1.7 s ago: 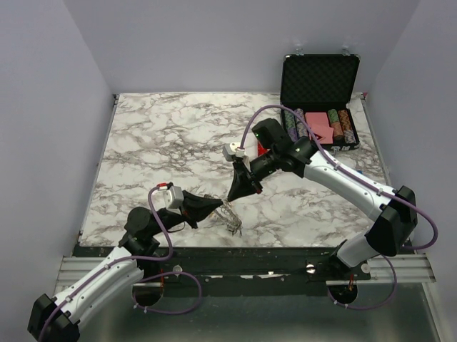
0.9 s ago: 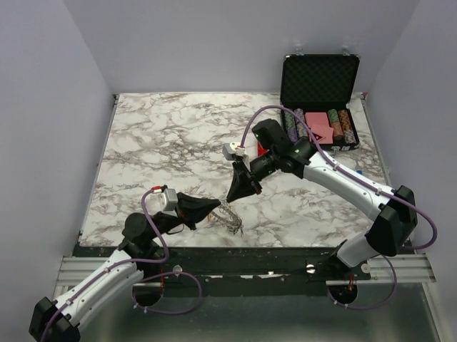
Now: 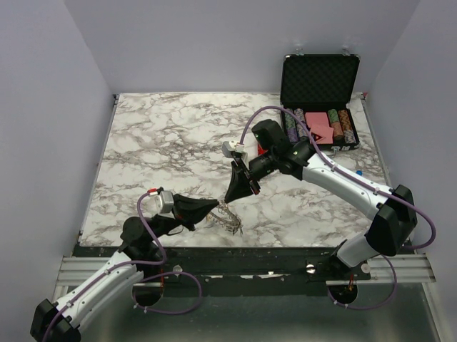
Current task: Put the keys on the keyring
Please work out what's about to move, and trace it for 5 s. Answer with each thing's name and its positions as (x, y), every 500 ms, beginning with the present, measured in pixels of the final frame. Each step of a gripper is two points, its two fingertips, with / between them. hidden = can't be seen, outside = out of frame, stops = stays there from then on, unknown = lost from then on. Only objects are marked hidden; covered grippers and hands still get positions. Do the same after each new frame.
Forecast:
key with yellow tag: (227, 202) (226, 202) (227, 203) (228, 204) (228, 202) (247, 203) (269, 206) (281, 206) (280, 205) stops
robot's right gripper: (225, 201)/(225, 201) (224, 201)/(224, 201) (224, 201)/(224, 201) (225, 202)/(225, 202) (226, 200)/(226, 200) (231, 191)/(231, 191) (265, 195)/(265, 195) (284, 204)/(284, 204) (278, 202)/(278, 202) (275, 199)/(275, 199) (274, 201)/(275, 199)

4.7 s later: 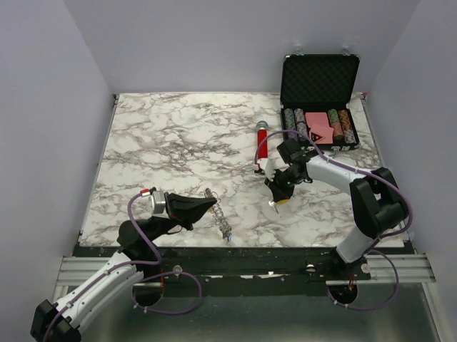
large metal keyring with keys: (218, 213) (218, 214) (218, 214) (220, 215) (221, 216) (222, 217) (226, 217) (233, 213) (240, 209) stops
robot's left gripper: (216, 198)/(216, 198) (215, 199)/(215, 199) (215, 199)/(215, 199) (217, 201)/(217, 201) (221, 204)/(221, 204) (222, 203)/(222, 203) (219, 201)/(219, 201) (218, 200)/(218, 201) (216, 194)/(220, 203) (232, 198)/(236, 207) (235, 188)/(237, 192)
robot's right gripper: (275, 200)/(275, 200) (274, 201)/(275, 199) (272, 200)/(274, 195) (263, 195)/(261, 184) (244, 204)/(235, 193) (230, 208)/(224, 201) (222, 207)/(221, 206) (222, 204)/(222, 204) (239, 199)/(239, 199) (243, 194)/(243, 194) (243, 195)/(243, 195)

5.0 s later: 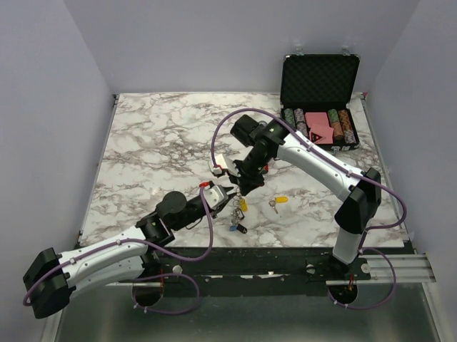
large metal keyring with keys: (237, 209) (240, 211) (243, 207) (233, 211) (231, 207) (230, 205) (231, 206) (230, 207) (244, 198) (255, 196) (255, 203)
robot's left gripper: (235, 188)/(237, 192) (237, 190)/(240, 193) (240, 193)/(240, 193) (230, 203)/(230, 203) (224, 193)/(224, 193) (227, 193)/(227, 193) (228, 193)/(228, 193) (228, 193)/(228, 193) (210, 182)/(221, 195) (214, 195)/(225, 206) (219, 202)/(227, 212)
robot's right gripper: (242, 195)/(242, 195) (242, 195)/(242, 195) (242, 196)/(242, 196) (248, 194)/(245, 186) (240, 197)/(234, 188) (236, 193)/(231, 185) (230, 195)/(228, 193) (229, 194)/(229, 194) (241, 175)/(241, 175) (247, 192)/(247, 192) (241, 199)/(241, 199)

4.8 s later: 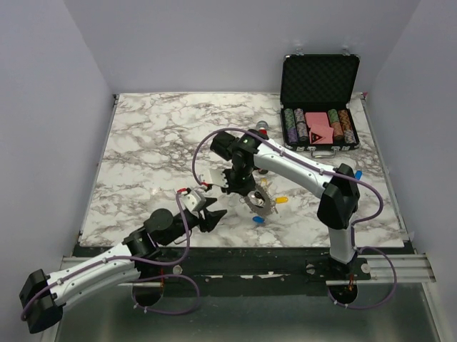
large metal keyring with keys: (258, 200) (252, 207) (249, 210) (246, 212) (246, 212) (245, 212) (244, 212) (244, 213) stops
robot's left gripper: (217, 199)/(226, 210) (221, 196)/(229, 206) (225, 198)/(230, 204) (230, 203)/(235, 209) (232, 206)/(234, 210) (232, 202)/(234, 206) (233, 205)/(235, 208) (234, 205)/(236, 208) (234, 204)/(235, 205) (235, 206)/(235, 206) (236, 207)/(236, 207)
robot's right gripper: (244, 195)/(244, 195) (240, 203)/(240, 203) (238, 206)/(238, 206) stops

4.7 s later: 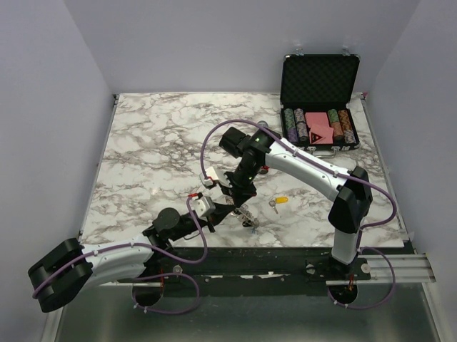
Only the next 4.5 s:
large metal keyring with keys: (243, 213) (239, 212) (234, 212) (231, 210) stops
robot's left gripper: (236, 206)/(236, 206) (235, 206)/(235, 206) (231, 201)/(231, 201) (230, 199)/(230, 199) (228, 197)/(228, 197) (227, 197)/(227, 197) (228, 197)/(228, 197) (227, 198)/(227, 198) (217, 196)/(224, 206) (219, 194)/(233, 213)
robot's right gripper: (236, 206)/(236, 206) (238, 205)/(237, 203) (237, 206)/(234, 199) (234, 204)/(232, 200) (239, 199)/(235, 192) (234, 197)/(231, 192) (232, 199)/(230, 196) stops

